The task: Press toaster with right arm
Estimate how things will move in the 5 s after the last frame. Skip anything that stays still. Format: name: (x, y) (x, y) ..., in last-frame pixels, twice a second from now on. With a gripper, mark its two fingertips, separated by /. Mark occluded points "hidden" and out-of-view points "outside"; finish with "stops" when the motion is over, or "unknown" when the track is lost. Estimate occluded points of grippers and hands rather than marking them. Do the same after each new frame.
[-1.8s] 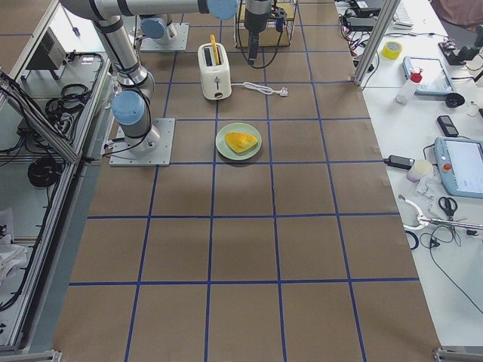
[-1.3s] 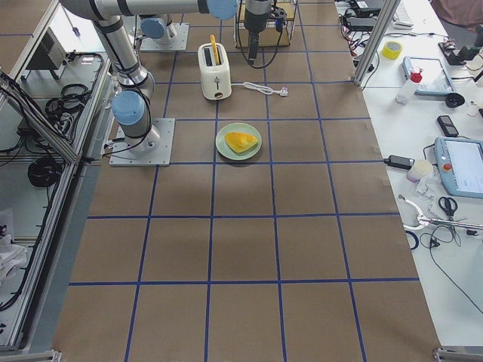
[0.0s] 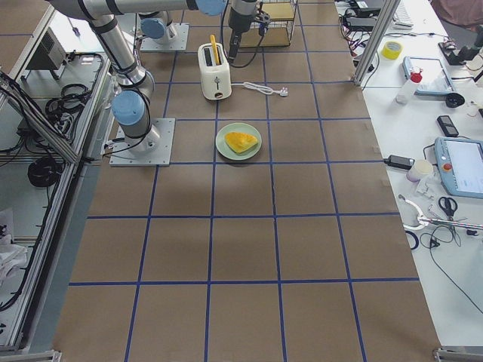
robot's right gripper: (234, 50)/(231, 62) (218, 59)/(218, 60) (213, 66)/(213, 66) (213, 68)/(213, 68) (208, 74)/(208, 74) (214, 73)/(214, 73) (215, 75)/(215, 76) (213, 78)/(213, 79) (214, 79)/(214, 79) (215, 82)/(215, 82) (215, 84)/(215, 84)

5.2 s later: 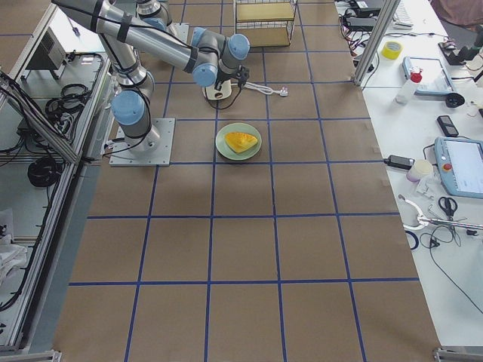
robot's right gripper: (215, 86)/(215, 86) (216, 87)/(216, 88) (220, 86)/(220, 87) (227, 77)/(227, 77) (238, 62)/(237, 62) (252, 46)/(250, 57) (255, 44)/(257, 59) (255, 44)/(256, 59) (259, 40)/(260, 56) (260, 40)/(264, 55) (263, 42)/(266, 58)

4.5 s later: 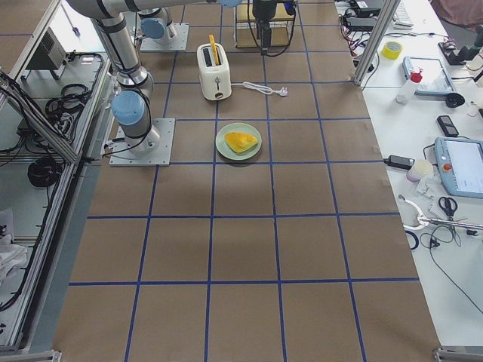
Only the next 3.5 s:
robot's right gripper: (260, 40)/(264, 55) (262, 43)/(265, 58) (253, 50)/(254, 64) (254, 52)/(256, 67) (255, 51)/(255, 66) (257, 52)/(257, 67) (257, 48)/(257, 64) (257, 48)/(257, 64)

